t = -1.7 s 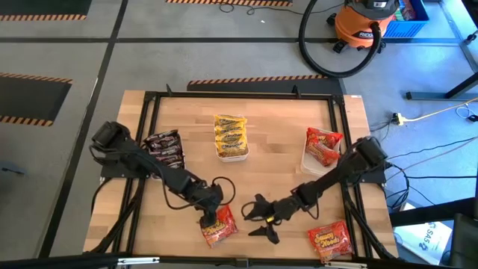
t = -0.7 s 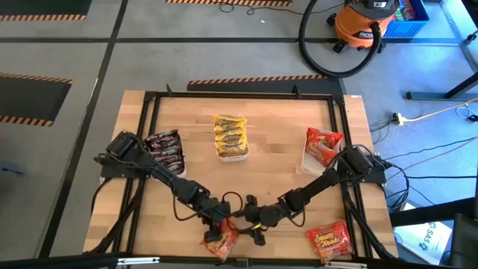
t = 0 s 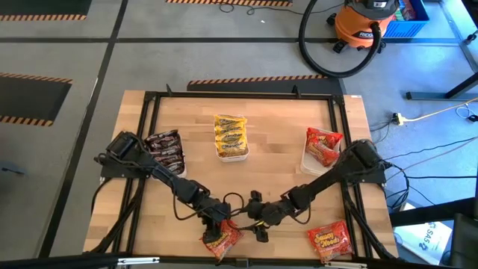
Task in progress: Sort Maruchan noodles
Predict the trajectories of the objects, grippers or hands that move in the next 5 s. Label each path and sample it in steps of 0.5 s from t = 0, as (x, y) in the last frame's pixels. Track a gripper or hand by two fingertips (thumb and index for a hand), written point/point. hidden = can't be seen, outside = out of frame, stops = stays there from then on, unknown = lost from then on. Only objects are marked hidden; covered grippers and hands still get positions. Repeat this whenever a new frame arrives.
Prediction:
red noodle packet: (223, 238) (224, 235) (225, 231) (226, 227) (229, 223) (230, 219) (232, 215) (233, 215) (239, 215) (253, 211) (258, 199)
hand on the left: outside outside outside outside (156, 47)/(159, 49) outside outside outside (190, 23)/(185, 23) (214, 6)/(219, 2) outside
hand on the right: outside outside outside outside outside outside (269, 25)/(273, 27) (245, 31)/(249, 33) (235, 26)/(239, 28) outside outside
robot's left gripper: (220, 230)/(220, 235) (224, 218)/(224, 223) (224, 221)/(224, 221) (226, 216)/(226, 216) (229, 214)/(229, 214) (234, 209)/(234, 209) (238, 208)/(238, 208) (239, 203)/(238, 208) (243, 189)/(244, 198) (246, 187)/(246, 198) (239, 189)/(237, 205)
robot's right gripper: (240, 229)/(239, 214) (248, 230)/(246, 216) (247, 227)/(246, 213) (243, 223)/(244, 210) (238, 224)/(239, 212) (237, 226)/(236, 213) (233, 225)/(232, 214) (234, 222)/(233, 215) (241, 222)/(242, 214) (257, 218)/(258, 210) (267, 207)/(268, 199)

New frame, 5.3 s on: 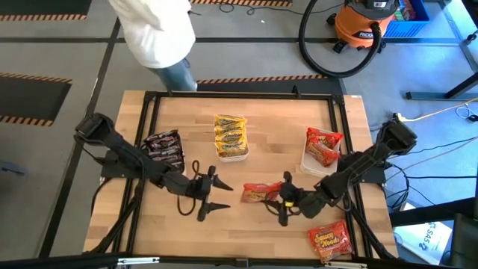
red noodle packet: (261, 192) (253, 193) (245, 191) (245, 188) (246, 188) (246, 188) (245, 188) (244, 189) stops
hand on the left: outside (167, 17)/(176, 24) (145, 37)/(154, 41) (155, 24)/(164, 32) (176, 15)/(180, 27) (178, 6)/(180, 13) outside outside outside outside outside
hand on the right: outside (199, 16)/(202, 18) (223, 66)/(226, 69) (245, 69)/(249, 72) (249, 77)/(252, 80) (238, 86)/(242, 88) (192, 76)/(197, 80) outside outside outside outside
robot's left gripper: (233, 191)/(230, 206) (234, 187)/(233, 201) (239, 187)/(239, 201) (241, 187)/(240, 196) (241, 186)/(241, 195) (242, 185)/(241, 194) (241, 187)/(241, 196) (240, 189)/(239, 198) stops
robot's right gripper: (261, 201)/(263, 193) (252, 200)/(253, 192) (242, 198)/(243, 190) (240, 195)/(243, 185) (241, 200)/(243, 185) (241, 200)/(244, 185) (240, 199)/(243, 184) (256, 204)/(255, 188) (254, 200)/(253, 184) (237, 197)/(237, 179) (236, 199)/(236, 188)

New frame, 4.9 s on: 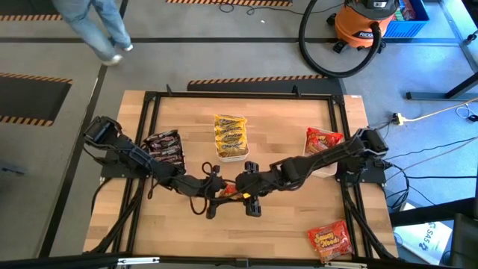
red noodle packet: (241, 191) (247, 189) (280, 172) (310, 157) (321, 155) (321, 155) (316, 153) (311, 152) (307, 150) stops
white tray with red packets: (321, 152) (321, 152) (321, 152) (321, 152) (321, 152) (321, 151) (316, 149) (311, 146) (306, 144) stops
robot's right gripper: (236, 200)/(237, 187) (240, 197)/(240, 190) (279, 178)/(280, 171) (308, 160)/(311, 155) (318, 159)/(321, 154) (317, 162)/(320, 158) (299, 162)/(303, 159) (299, 157)/(302, 151) (299, 155)/(303, 148) (302, 148)/(307, 137) (300, 151)/(306, 140)

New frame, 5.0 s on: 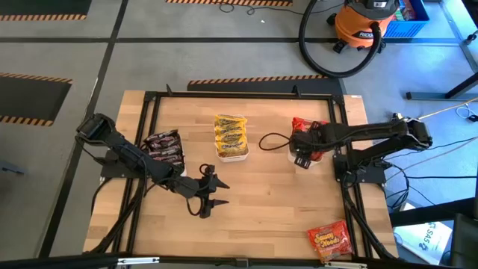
red noodle packet: (330, 241) (330, 241) (330, 241) (307, 226) (285, 211) (282, 210) stops
robot's left gripper: (230, 189)/(229, 202) (229, 191)/(228, 204) (229, 191)/(228, 204) (229, 190)/(228, 203) (230, 189)/(229, 203) (242, 200)/(240, 214) (266, 207)/(265, 220) (258, 189)/(259, 201) (260, 208)/(259, 221) (259, 204)/(259, 216) (260, 202)/(260, 214)
robot's right gripper: (300, 151)/(306, 140) (305, 199)/(310, 188) (336, 239)/(341, 229) (313, 240)/(316, 235) (278, 207)/(281, 203) (293, 220)/(300, 208) (302, 224)/(308, 215) (285, 233)/(288, 226) (287, 213)/(291, 206) (280, 208)/(287, 196) (277, 211)/(282, 202)

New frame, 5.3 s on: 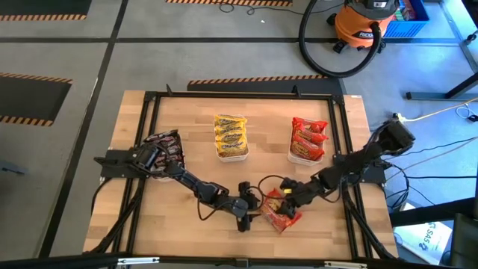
red noodle packet: (279, 211) (279, 214) (290, 189) (298, 172) (303, 164) (308, 155) (309, 156) stops
white tray with red packets: (308, 142) (308, 142) (308, 142) (308, 142) (308, 142) (308, 142) (310, 145) (311, 148) (312, 149) stops
robot's left gripper: (260, 201)/(260, 214) (260, 200)/(260, 212) (248, 208)/(245, 221) (247, 210)/(244, 223) (247, 210)/(244, 223) (247, 209)/(244, 222) (248, 208)/(246, 221) (249, 208)/(246, 221) (250, 207)/(247, 221) (239, 203)/(236, 216) (218, 163)/(217, 176)
robot's right gripper: (275, 212)/(280, 204) (272, 216)/(274, 210) (278, 216)/(278, 214) (301, 156)/(303, 152) (309, 148)/(310, 144) (307, 156)/(308, 152) (306, 161)/(307, 157) (304, 162)/(305, 159) (303, 166)/(306, 156) (293, 167)/(296, 156) (287, 173)/(287, 167)

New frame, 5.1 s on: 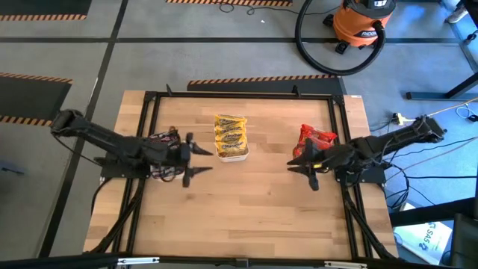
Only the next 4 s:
blue plastic basket: hidden hidden hidden hidden hidden (215, 5) (152, 31) (102, 85) (51, 139)
robot's left gripper: (214, 157)/(214, 169) (200, 141)/(200, 151) (193, 134)/(194, 141) (189, 133)/(190, 140) stops
robot's right gripper: (287, 170)/(287, 166) (292, 159)/(292, 159) (297, 154)/(297, 153) (300, 160)/(300, 160) (302, 166)/(302, 165) (301, 161)/(301, 160) stops

